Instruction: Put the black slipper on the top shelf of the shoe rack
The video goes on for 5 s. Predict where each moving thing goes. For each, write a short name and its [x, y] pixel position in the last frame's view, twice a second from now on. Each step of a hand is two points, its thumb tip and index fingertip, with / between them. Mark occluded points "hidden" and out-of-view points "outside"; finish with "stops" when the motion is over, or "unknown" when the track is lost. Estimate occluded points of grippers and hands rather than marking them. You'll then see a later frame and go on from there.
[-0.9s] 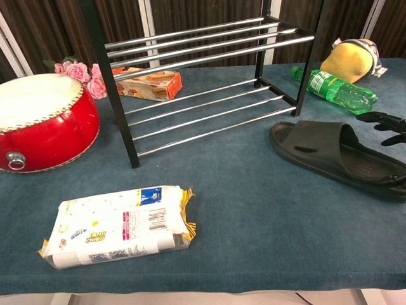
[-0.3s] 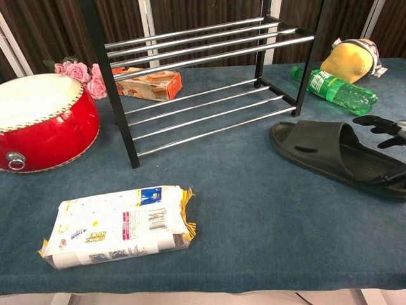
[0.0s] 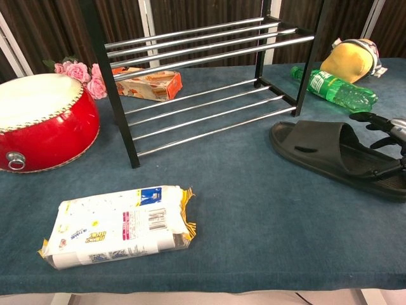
black slipper: [341, 159] [342, 156] [348, 149] [317, 141] [271, 125] [255, 76] [244, 34] [241, 16] [239, 20] [237, 24] [237, 23]
black five-fingered robot hand: [350, 176]/[350, 116] [344, 175]/[348, 120] [346, 163]/[351, 137] [324, 157]/[333, 136] [287, 143]/[294, 117] [266, 92]/[276, 67] [247, 48]/[260, 23] [237, 26]/[251, 3] [235, 31]/[249, 6] [235, 40]/[248, 8] [239, 48]/[244, 0]

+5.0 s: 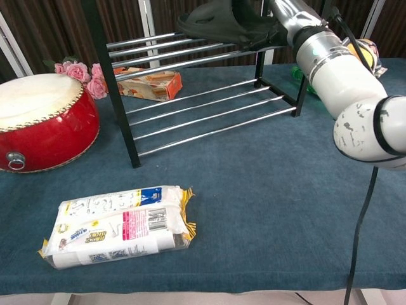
black slipper: [237, 23] [237, 23] [237, 23] [237, 23] [237, 23] [236, 22] [235, 22] [232, 23] [228, 24] stops
black five-fingered robot hand: [239, 48]/[244, 0] [233, 55]/[241, 0] [241, 59]/[252, 0] [285, 35]/[289, 0] [319, 34]/[320, 0] [329, 39]/[325, 0] [316, 53]/[308, 17] [304, 63]/[293, 31] [298, 67]/[285, 34] [299, 71]/[284, 36] [348, 77]/[331, 14]

